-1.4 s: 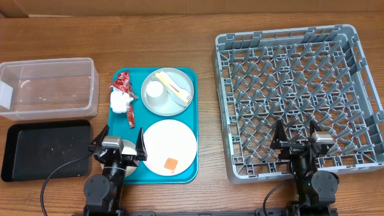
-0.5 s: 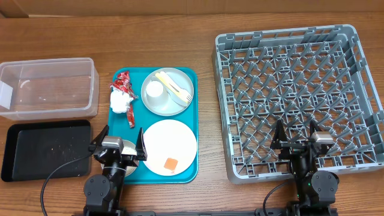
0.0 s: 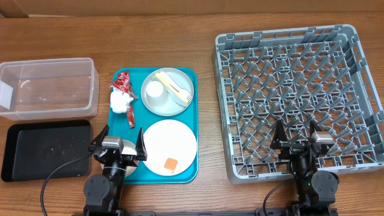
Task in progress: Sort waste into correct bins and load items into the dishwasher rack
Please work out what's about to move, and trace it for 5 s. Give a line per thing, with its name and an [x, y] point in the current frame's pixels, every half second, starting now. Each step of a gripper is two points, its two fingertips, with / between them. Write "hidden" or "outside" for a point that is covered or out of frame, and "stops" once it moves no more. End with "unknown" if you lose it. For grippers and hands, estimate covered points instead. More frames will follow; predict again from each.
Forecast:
robot's left gripper: [109, 126]/[140, 129] [109, 126]/[140, 129] [109, 126]/[140, 129] [109, 126]/[140, 129] [109, 126]/[140, 129] [109, 126]/[140, 129] [112, 124]/[143, 128] [148, 129]/[169, 148] [145, 138]/[168, 159] [115, 144]/[148, 157] [112, 143]/[143, 141]

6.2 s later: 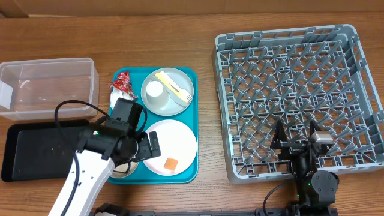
small grey bowl: [122, 158] [122, 158] [122, 158] [121, 159] [120, 159] [121, 162] [120, 161] [118, 151] [90, 139] [60, 135] [52, 133]
white rice: [123, 160] [123, 160] [123, 160] [122, 161] [121, 161] [122, 164] [121, 163] [119, 153] [91, 141] [62, 138] [53, 138]
robot's left gripper: [124, 158]/[155, 148] [126, 161]/[156, 151] [128, 163]/[152, 154] [133, 166]/[154, 159] [137, 164]/[147, 160] [137, 162]/[143, 161] [137, 162]/[137, 162] [135, 143]/[135, 143] [107, 126]/[107, 126] [61, 123]/[61, 123] [56, 120]/[56, 120]

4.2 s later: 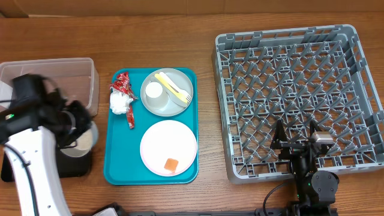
small grey bowl: [79, 137] [48, 133] [54, 133] [51, 139] [50, 130] [49, 128] [47, 126] [56, 128] [79, 132] [102, 137] [114, 142]
white rice: [79, 140] [50, 137] [55, 139] [58, 148] [64, 151] [66, 152] [68, 153] stops
robot's left gripper: [89, 123]/[89, 123] [50, 119]/[50, 119] [54, 123]/[54, 123] [50, 132]/[50, 132] [50, 127]/[50, 127] [50, 125]/[50, 125] [45, 126]/[45, 126] [45, 126]/[45, 126] [54, 116]/[54, 116] [116, 112]/[116, 112] [125, 138]/[126, 138]

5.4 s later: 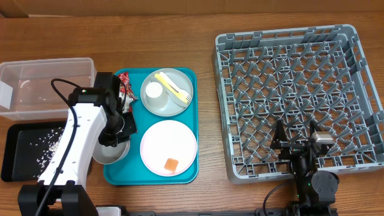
small grey bowl: [111, 146] [121, 146] stops
robot's left gripper: [127, 139]/[127, 139] [125, 141]/[135, 137] [105, 114]/[131, 105] [44, 126]/[76, 102] [40, 124]/[71, 100] [38, 127]/[65, 99] [37, 124]/[63, 96] [10, 149]/[29, 114] stops
robot's right gripper: [279, 121]/[311, 121] [279, 121]/[311, 121] [279, 121]/[311, 121] [279, 120]/[310, 120] [257, 145]/[272, 123] [262, 144]/[275, 119] [251, 96]/[263, 74] [157, 114]/[180, 98] [135, 136]/[160, 121] [129, 156]/[151, 138] [127, 150]/[148, 134]

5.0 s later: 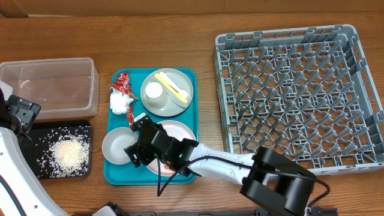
small grey bowl: [121, 146] [121, 146] [121, 146] [121, 148] [122, 146] [123, 143] [130, 123] [185, 76] [278, 44] [323, 44] [333, 56]
robot's right gripper: [127, 150]/[148, 134] [125, 142]/[143, 128] [129, 141]/[141, 131] [133, 138]/[138, 134] [134, 136]/[135, 135] [135, 135]/[135, 135] [137, 117]/[137, 117] [208, 57]/[208, 57] [316, 45]/[316, 45] [341, 46]/[342, 46] [342, 52]/[343, 52]

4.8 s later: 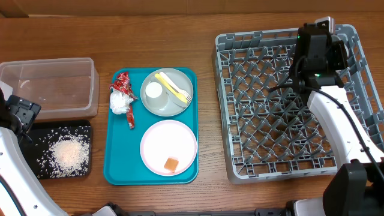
small grey bowl: [329, 53] [337, 61] [335, 66] [321, 68] [317, 68] [292, 73] stops
robot's right gripper: [342, 51]/[342, 51] [352, 54]/[352, 54] [345, 60]/[346, 60] [325, 61]/[327, 60] [304, 68]/[318, 63] [243, 60]/[264, 59] [280, 49]/[296, 54] [298, 64]/[298, 64] [292, 65]/[292, 65] [286, 36]/[301, 43] [222, 66]/[252, 65]

